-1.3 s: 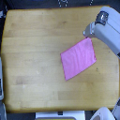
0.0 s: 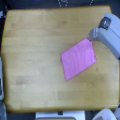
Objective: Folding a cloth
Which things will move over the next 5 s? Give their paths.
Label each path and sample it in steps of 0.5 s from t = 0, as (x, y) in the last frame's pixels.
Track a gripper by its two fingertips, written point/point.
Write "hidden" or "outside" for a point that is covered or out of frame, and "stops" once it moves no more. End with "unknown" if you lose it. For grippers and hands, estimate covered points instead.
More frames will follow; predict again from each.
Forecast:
pink cloth: (78, 58) (78, 58) (78, 58) (78, 58) (78, 58) (78, 58) (78, 57) (79, 57) (79, 57) (78, 57) (76, 59)
grey robot gripper: (90, 41)/(99, 40) (90, 43)/(98, 41) (89, 45)/(97, 43) (89, 47)/(97, 45) (88, 47)/(96, 45) (88, 47)/(95, 46) (89, 47)/(93, 46) (91, 47)/(92, 46) (91, 45)/(92, 45) (88, 45)/(89, 45) (82, 51)/(83, 50)

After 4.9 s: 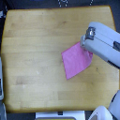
pink cloth: (77, 58) (73, 62) (70, 65) (68, 66) (67, 65) (67, 65) (66, 65) (66, 65) (66, 65) stops
grey robot gripper: (84, 48)/(85, 48) (75, 57)/(76, 57) (67, 63)/(69, 63) (61, 62)/(63, 61) (60, 59)/(62, 59) (59, 58)/(64, 58) (59, 56)/(66, 56) (58, 55)/(68, 55) (61, 46)/(72, 46) (65, 37)/(76, 37) (69, 27)/(81, 28)

